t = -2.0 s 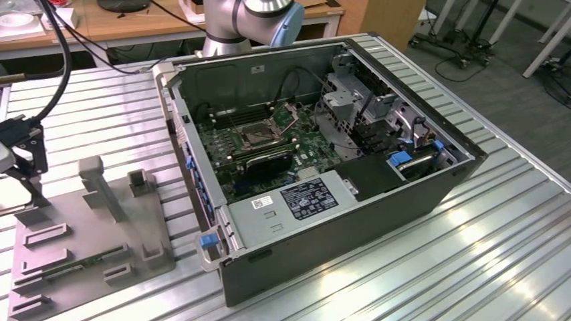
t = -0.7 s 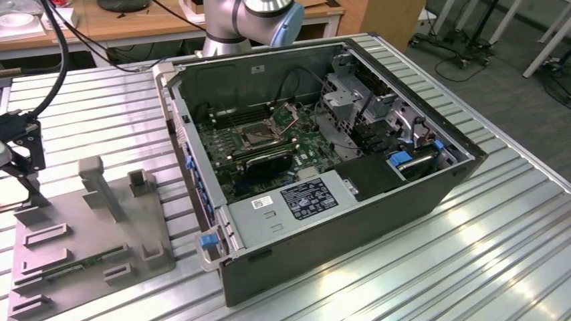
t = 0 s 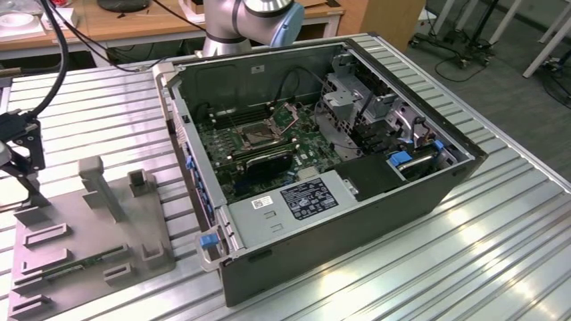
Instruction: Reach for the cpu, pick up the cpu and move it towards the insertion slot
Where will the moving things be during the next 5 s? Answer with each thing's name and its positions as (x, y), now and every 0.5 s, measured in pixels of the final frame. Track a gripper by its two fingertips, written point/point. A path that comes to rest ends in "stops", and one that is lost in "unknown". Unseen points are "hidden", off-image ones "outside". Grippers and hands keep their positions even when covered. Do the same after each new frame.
square CPU chip: (9, 207) (6, 203) (4, 199) (2, 194) (1, 189) stops
robot gripper: (0, 210)/(28, 202) (0, 205)/(25, 198) (0, 200)/(22, 193) (0, 195)/(18, 189) (0, 189)/(14, 185) (0, 188)/(14, 184) (0, 188)/(15, 183) stops

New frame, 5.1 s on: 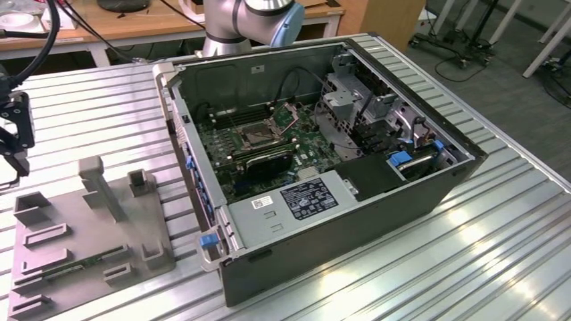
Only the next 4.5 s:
square CPU chip: (3, 186) (1, 181) (1, 176) (0, 173) stops
robot gripper: (0, 187)/(19, 181) (0, 181)/(15, 177) (0, 176)/(11, 172) (0, 172)/(8, 169) (0, 172)/(9, 168) (0, 171)/(9, 167) (0, 171)/(12, 166) (0, 171)/(14, 166) stops

